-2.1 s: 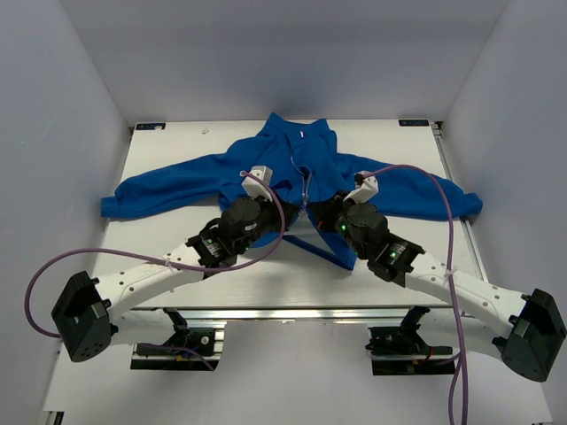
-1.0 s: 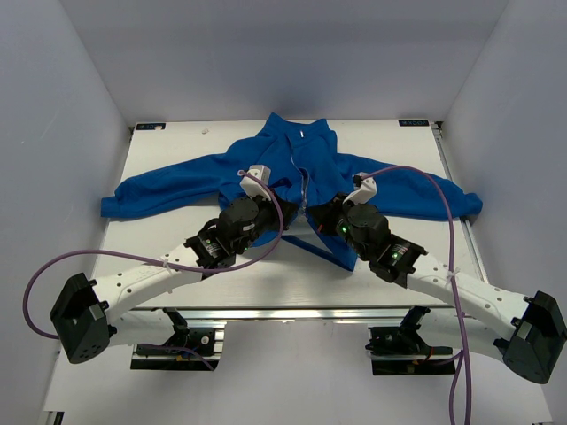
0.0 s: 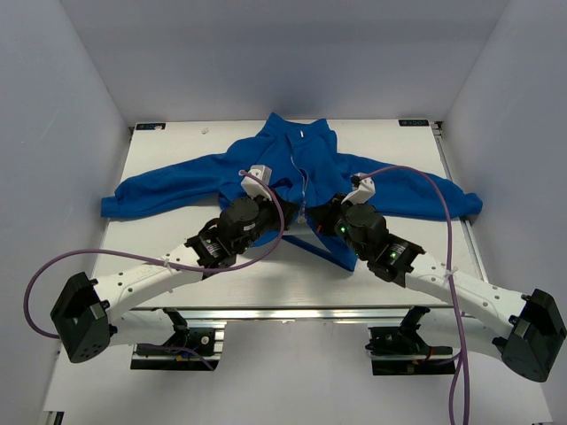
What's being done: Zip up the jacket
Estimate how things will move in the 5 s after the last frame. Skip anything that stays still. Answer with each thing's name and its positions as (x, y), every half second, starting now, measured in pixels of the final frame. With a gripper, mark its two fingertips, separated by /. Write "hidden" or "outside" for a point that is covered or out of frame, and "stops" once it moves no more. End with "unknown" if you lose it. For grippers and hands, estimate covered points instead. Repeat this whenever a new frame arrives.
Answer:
robot's left gripper: (298, 204)/(298, 204) (298, 204)/(298, 204) (300, 206)/(300, 206) (297, 208)/(297, 208) (300, 214)/(300, 214) (299, 230)/(299, 230) (297, 237)/(297, 237) (293, 243)/(293, 243) (297, 230)/(297, 230) stops
robot's right gripper: (309, 209)/(309, 209) (310, 208)/(310, 208) (310, 208)/(310, 208) (309, 204)/(309, 204) (310, 206)/(310, 206) (312, 211)/(312, 211) (308, 224)/(309, 224) (307, 226)/(317, 226) (298, 248)/(322, 242) (287, 244)/(308, 239) (287, 240)/(302, 238)

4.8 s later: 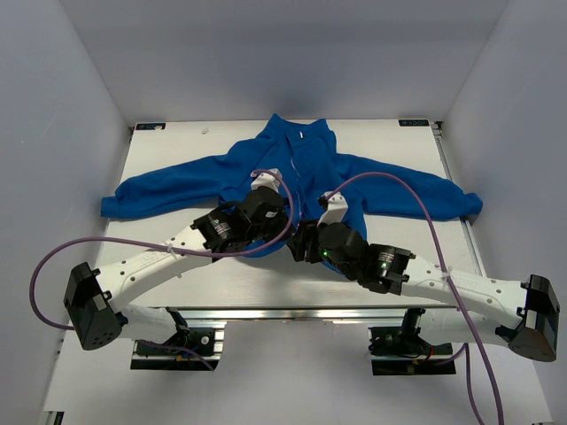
blue zip-up jacket: (291, 195) (291, 195) (291, 195) (291, 195) (291, 196) (291, 197) (291, 198) (291, 201) (291, 205) stops
robot's left gripper: (294, 228)/(294, 228) (293, 228)/(293, 228) (293, 227)/(293, 227) (293, 226)/(293, 226) (292, 229)/(292, 229) (289, 234)/(289, 234) (290, 243)/(290, 243) (284, 258)/(284, 258) (273, 283)/(273, 283) (272, 278)/(272, 278) (274, 273)/(274, 273)
robot's right gripper: (287, 241)/(303, 238) (289, 243)/(302, 241) (288, 240)/(301, 239) (291, 233)/(294, 233) (295, 237)/(299, 237) (296, 245)/(299, 244) (301, 240)/(305, 239) (307, 227)/(310, 226) (310, 186)/(310, 186) (299, 248)/(305, 241) (289, 249)/(299, 239)

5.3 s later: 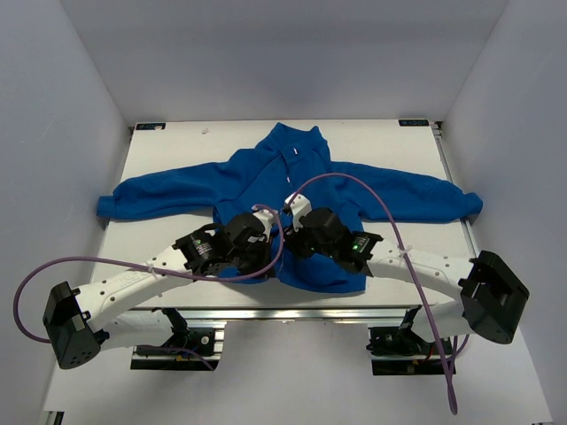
robot's left gripper: (274, 273)/(274, 273) (272, 275)/(272, 275) (273, 273)/(273, 273) (273, 273)/(273, 273) (272, 280)/(272, 280) (275, 284)/(275, 284) (271, 293)/(273, 293) (256, 280)/(284, 282) (243, 223)/(270, 217) (222, 211)/(232, 207) (194, 204)/(194, 204)
robot's right gripper: (285, 245)/(295, 236) (282, 248)/(290, 240) (278, 249)/(286, 241) (284, 239)/(284, 239) (294, 207)/(294, 207) (298, 141)/(298, 141) (300, 132)/(303, 131) (307, 114)/(330, 105) (326, 199)/(348, 196) (340, 201)/(340, 201) (350, 199)/(350, 199)

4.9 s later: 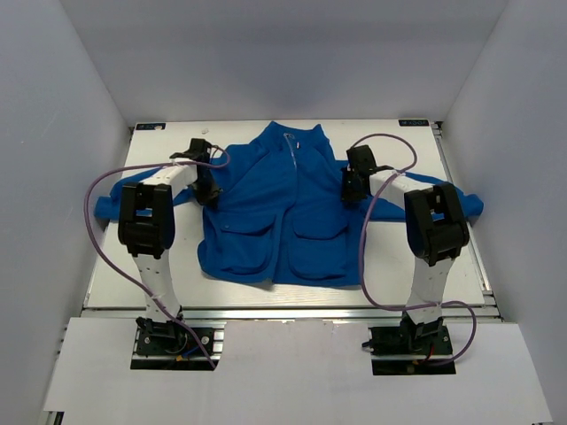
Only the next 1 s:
blue zip-up jacket: (289, 206) (298, 206) (303, 205)
robot's left gripper: (212, 206)/(212, 206) (168, 202)/(168, 202) (158, 191)/(180, 175)
robot's right gripper: (346, 199)/(346, 199) (366, 198)/(366, 198) (359, 179)/(384, 181)

